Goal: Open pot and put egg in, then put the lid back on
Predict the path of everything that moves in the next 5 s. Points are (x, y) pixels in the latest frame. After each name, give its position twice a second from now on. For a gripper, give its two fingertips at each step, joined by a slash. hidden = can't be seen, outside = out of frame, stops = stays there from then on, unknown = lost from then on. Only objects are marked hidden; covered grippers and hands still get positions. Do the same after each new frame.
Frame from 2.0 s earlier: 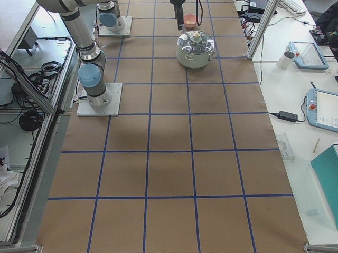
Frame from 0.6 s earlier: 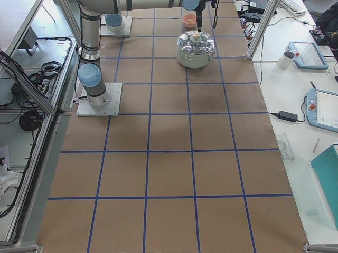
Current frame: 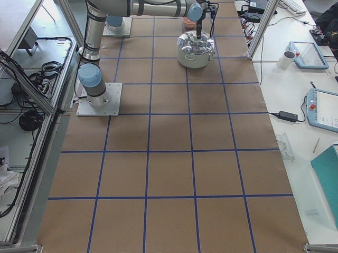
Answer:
glass pot lid: (196, 42) (196, 42) (196, 42) (196, 42) (196, 38) (197, 34) (190, 35) (183, 35) (177, 36) (171, 37) (170, 37)
robot's left gripper: outside outside/(191, 5) (191, 5)/(190, 10) (192, 11)/(189, 16) (191, 15)/(190, 19) (192, 17)/(190, 21) (192, 19)/(190, 22) (191, 20)/(190, 24) stops
robot's right gripper: (200, 31)/(199, 40) (198, 33)/(198, 41) (197, 36)/(197, 42) (197, 37)/(197, 42) (198, 35)/(198, 40) (198, 28)/(198, 33) (190, 26)/(191, 31) (176, 29)/(177, 34) (172, 29)/(173, 34) stops

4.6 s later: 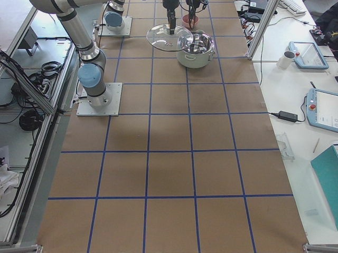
brown egg: (190, 22) (190, 19) (191, 17) (192, 18) (193, 21) (196, 27) (199, 35) (199, 42) (198, 47) (198, 49) (197, 50)
robot's left gripper: (191, 22)/(190, 25) (192, 21)/(191, 24) (193, 14)/(191, 17) (192, 8)/(191, 11) (193, 13)/(192, 17) (196, 23)/(193, 27) (199, 34)/(197, 38) (200, 42)/(197, 46) (198, 46)/(196, 50) stops

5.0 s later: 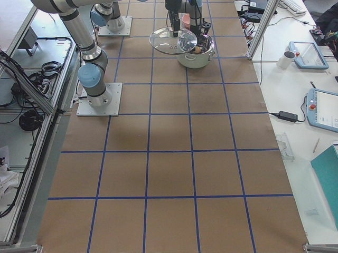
glass pot lid: (173, 41) (180, 39) (188, 37) (195, 35) (196, 37) (197, 39) stops
robot's left gripper: (198, 46)/(195, 51) (195, 32)/(191, 39) (192, 12)/(189, 19) outside/(189, 3) outside stops
robot's right gripper: (174, 32)/(176, 37) (175, 31)/(177, 36) (183, 30)/(185, 35) (195, 28)/(197, 33) (198, 31)/(199, 35) (198, 33)/(199, 38) (197, 34)/(197, 39) (196, 35)/(197, 40) stops

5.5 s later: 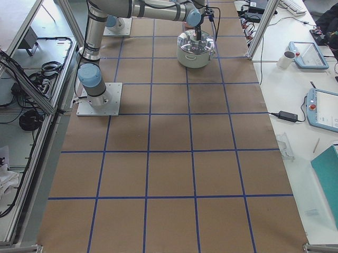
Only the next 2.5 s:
robot's right gripper: (197, 37)/(198, 43) (197, 33)/(199, 42) (193, 25)/(195, 34) (182, 26)/(184, 35) (177, 27)/(178, 37) (176, 27)/(178, 37)

